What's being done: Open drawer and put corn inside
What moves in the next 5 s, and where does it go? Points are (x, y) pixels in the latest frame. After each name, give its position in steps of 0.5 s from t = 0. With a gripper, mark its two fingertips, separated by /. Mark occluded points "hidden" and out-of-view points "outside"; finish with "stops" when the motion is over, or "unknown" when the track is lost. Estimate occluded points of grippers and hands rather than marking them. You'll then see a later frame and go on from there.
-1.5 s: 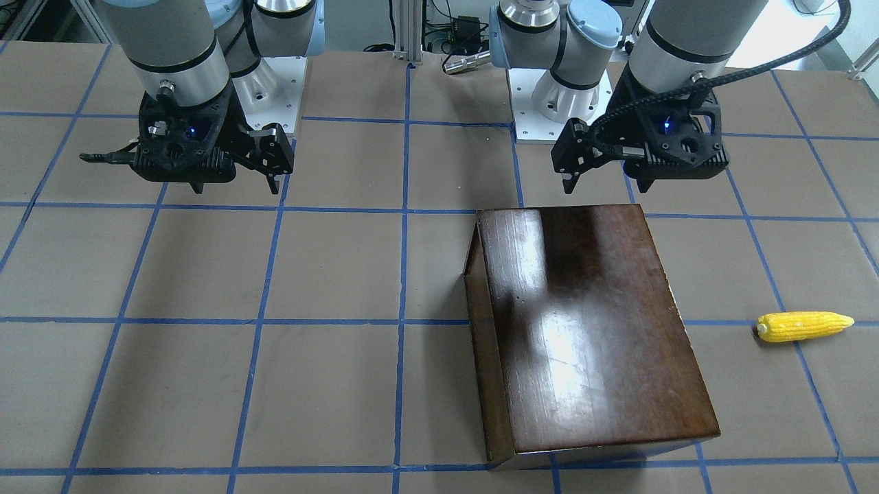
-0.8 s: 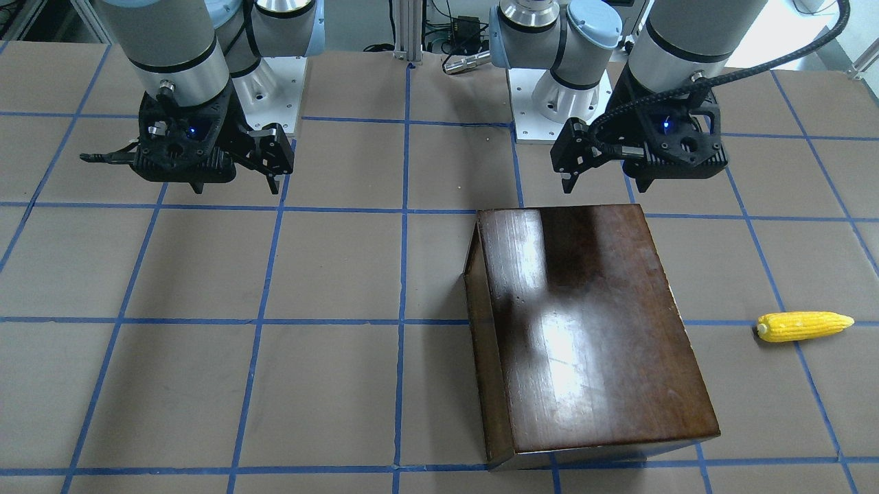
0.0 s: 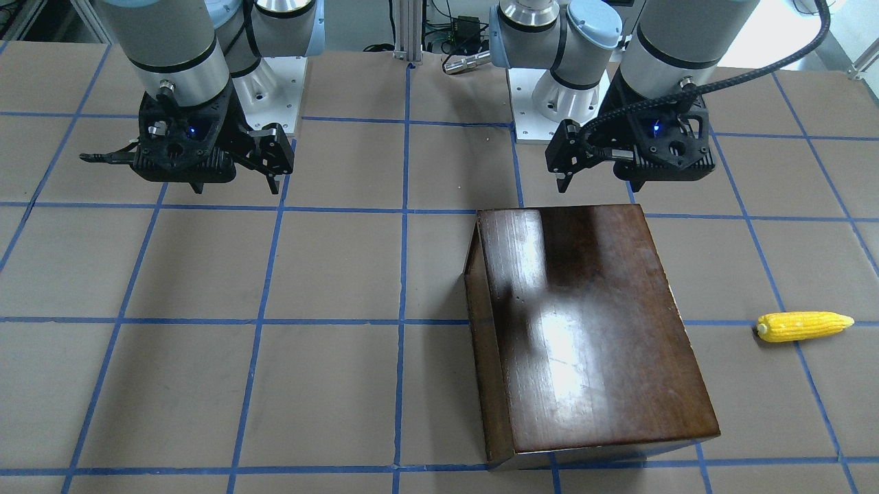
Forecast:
robot's left gripper: (629, 188)/(563, 188) (629, 185)/(563, 185) (629, 190)/(563, 190) (638, 192)/(572, 192) (651, 193)/(583, 192) (695, 214)/(629, 211) (730, 236)/(666, 230) (755, 295)/(697, 290) (750, 317)/(696, 311) (740, 321)/(689, 315) (729, 325)/(681, 319)

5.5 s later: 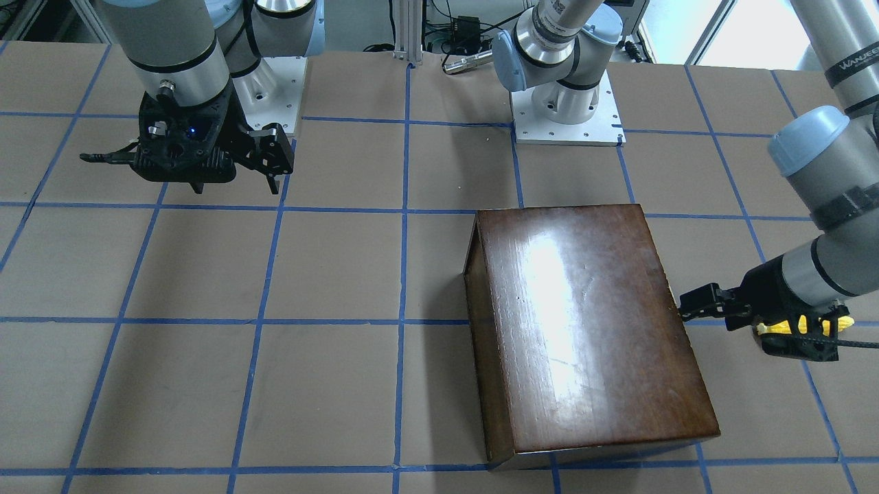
wooden drawer with pale interior: hidden hidden hidden hidden (599, 327) (605, 327) (617, 327) (628, 327) (642, 326) (655, 326) (667, 325)
robot's left gripper: (722, 325)/(675, 318) (719, 325)/(673, 319) (715, 328)/(669, 321) (718, 328)/(674, 322) (718, 327)/(673, 321) (724, 329)/(679, 324) (735, 330)/(692, 326) (747, 330)/(704, 327) (753, 331)/(710, 329) (769, 329)/(728, 327) (785, 326)/(744, 324)

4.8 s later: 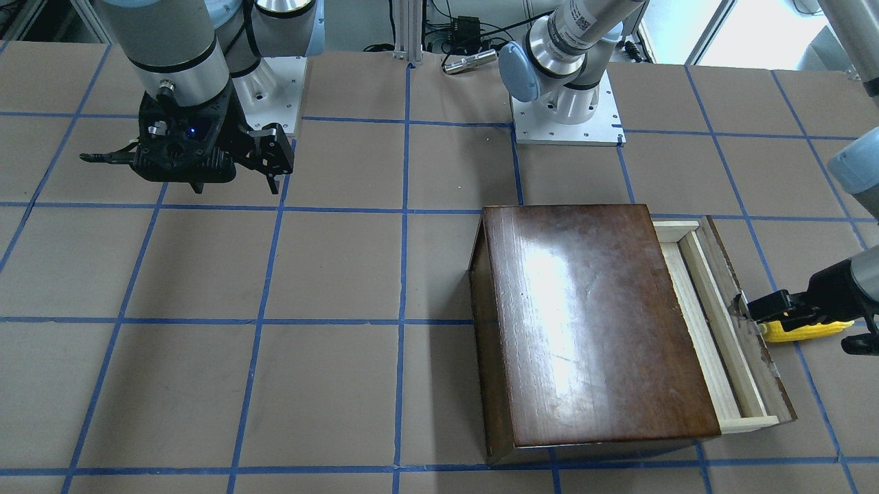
robot's left gripper: (778, 327)/(738, 325) (792, 326)/(751, 324) (804, 321)/(761, 319) (848, 307)/(795, 299) (865, 300)/(813, 281) (855, 315)/(806, 286) (853, 319)/(811, 281) (841, 336)/(807, 294) (824, 337)/(797, 294) (815, 344)/(786, 303) (809, 345)/(781, 304)

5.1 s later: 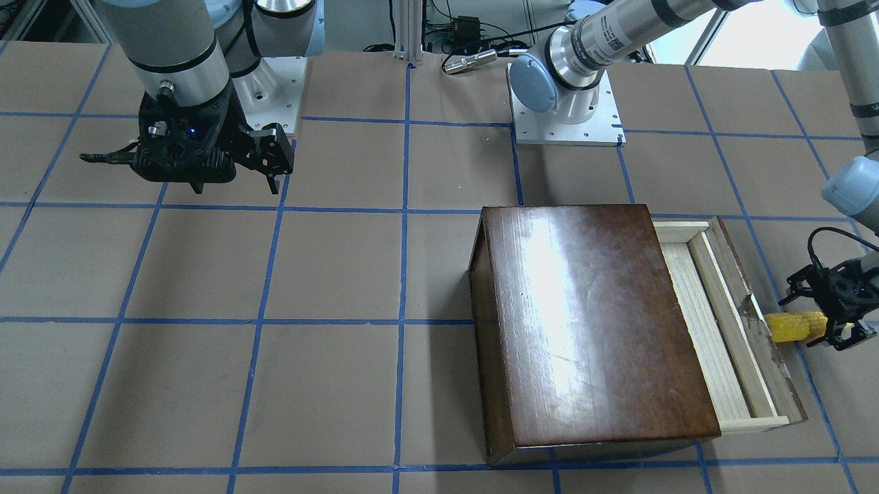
yellow corn cob: (803, 327) (804, 325) (805, 325) (810, 325) (814, 319) (815, 305) (816, 291) (805, 282) (773, 282) (740, 281) (727, 285)
robot's left gripper: (808, 344)/(781, 305) (796, 338)/(783, 320) (794, 336)/(785, 323) (803, 335)/(794, 322) (827, 324)/(818, 312) (842, 300)/(832, 287) (850, 275)/(836, 261) (804, 291)/(787, 281) (770, 292)/(752, 288) (741, 290)/(725, 291) (722, 295)/(706, 297)

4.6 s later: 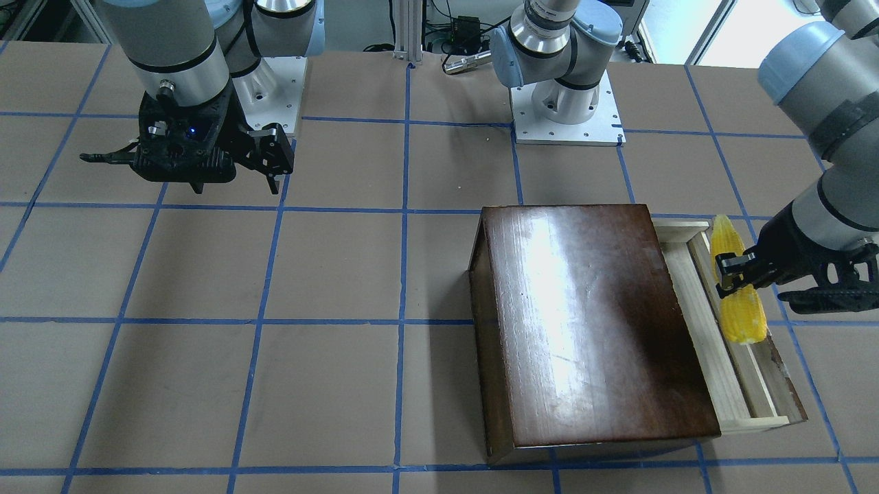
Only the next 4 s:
yellow corn cob: (736, 281) (726, 285) (715, 289) (705, 293) stops
robot's left gripper: (737, 291)/(721, 292) (722, 296)/(706, 297) (748, 291)/(695, 298) (757, 287)/(700, 293) (726, 250)/(663, 253) (632, 199)/(566, 199) (605, 167)/(539, 165) (623, 169)/(554, 168) (657, 164)/(588, 166)

